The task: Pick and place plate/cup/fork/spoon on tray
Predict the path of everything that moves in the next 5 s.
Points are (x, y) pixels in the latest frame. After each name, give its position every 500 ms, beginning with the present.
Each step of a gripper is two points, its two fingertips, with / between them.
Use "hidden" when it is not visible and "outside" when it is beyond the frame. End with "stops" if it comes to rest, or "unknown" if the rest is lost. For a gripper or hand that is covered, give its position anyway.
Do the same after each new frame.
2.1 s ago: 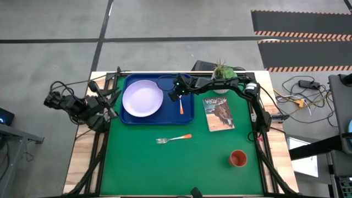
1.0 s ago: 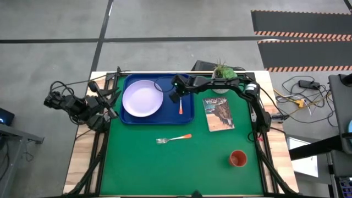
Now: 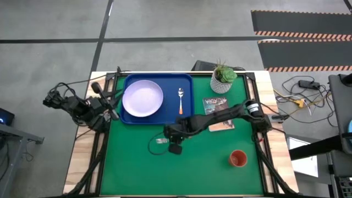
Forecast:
fork with orange handle: (174, 139) (174, 139) (174, 139) (174, 139) (174, 139) (174, 134) (171, 121) (167, 108) (168, 106) (170, 105) (171, 105)
robot's right gripper: (171, 140)/(171, 138) (170, 143)/(170, 138) (169, 144)/(170, 138) (169, 143)/(170, 138) (169, 142)/(169, 138) (169, 140)/(169, 140) (164, 129)/(164, 129) (168, 102)/(168, 102) (167, 97)/(167, 97) (169, 100)/(169, 100) (171, 99)/(171, 99)

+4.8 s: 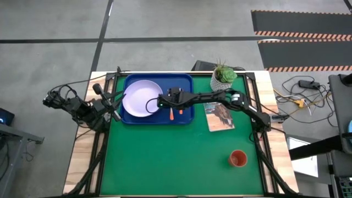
robot's right gripper: (170, 99)/(170, 99) (171, 97)/(171, 97) (171, 96)/(172, 96) (171, 96)/(172, 96) (168, 102)/(169, 102) (173, 111)/(173, 111) (170, 110)/(170, 110) (178, 107)/(178, 107) (179, 101)/(179, 101) (177, 92)/(177, 92) (176, 90)/(176, 90)

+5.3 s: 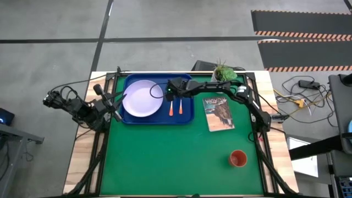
orange plastic cup: (238, 158) (238, 158) (238, 158) (238, 158) (238, 158) (238, 158) (241, 161) (244, 163) (246, 164) (245, 164) hidden
robot's right gripper: (177, 90)/(177, 90) (175, 91)/(175, 91) (171, 122)/(171, 122) (223, 165)/(223, 165) (230, 162)/(231, 162) (230, 158)/(234, 157) (231, 158)/(234, 157) (231, 159)/(235, 158) (236, 164)/(241, 164) (238, 167)/(240, 167) (238, 166)/(238, 166)

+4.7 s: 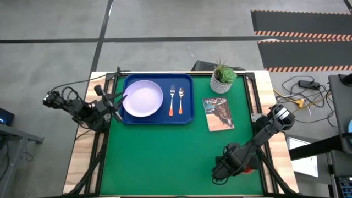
orange plastic cup: (245, 164) hidden hidden (180, 92) (169, 90) (168, 95) (177, 102) (180, 93) (182, 87) (181, 80) (178, 77)
robot's left gripper: (126, 93)/(128, 95) (126, 93)/(128, 95) (126, 93)/(128, 95) (126, 93)/(128, 95) (126, 93)/(128, 95) (128, 94)/(129, 96) (135, 98)/(136, 100) (139, 100)/(140, 102) stops
robot's right gripper: (238, 167)/(239, 167) (232, 163)/(232, 163) (202, 131)/(202, 131) (182, 103)/(182, 103) (178, 88)/(178, 88) (170, 107)/(170, 107) (180, 110)/(180, 110) (184, 99)/(184, 99) (186, 90)/(186, 90) (185, 81)/(185, 81) (182, 77)/(182, 77)

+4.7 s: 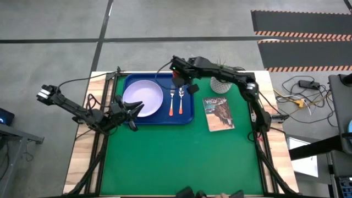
robot's right gripper: (182, 78)/(182, 78) (182, 78)/(182, 78) (179, 78)/(179, 78) (178, 78)/(178, 77) (177, 76)/(177, 73) (179, 78)/(179, 78) (185, 76)/(185, 76) (186, 77)/(186, 77) (181, 76)/(181, 76) (179, 76)/(179, 76) (177, 75)/(177, 75)

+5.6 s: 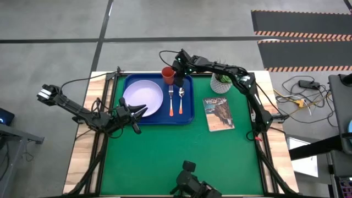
robot's left gripper: (145, 105)/(146, 106) (145, 105)/(146, 106) (146, 105)/(147, 107) (146, 106)/(147, 108) (148, 110)/(149, 112) (140, 112)/(140, 115) (138, 123)/(138, 125) (138, 113)/(138, 114) (139, 113)/(138, 115) (135, 113)/(135, 115) (138, 116)/(138, 117)
robot's right gripper: (174, 74)/(174, 74) (173, 76)/(173, 76) (168, 90)/(168, 90) (166, 106)/(166, 106) (183, 109)/(183, 109) (192, 108)/(192, 108) (194, 108)/(194, 108) (202, 104)/(202, 104) (207, 103)/(207, 103) (209, 104)/(209, 104) (211, 105)/(211, 105)

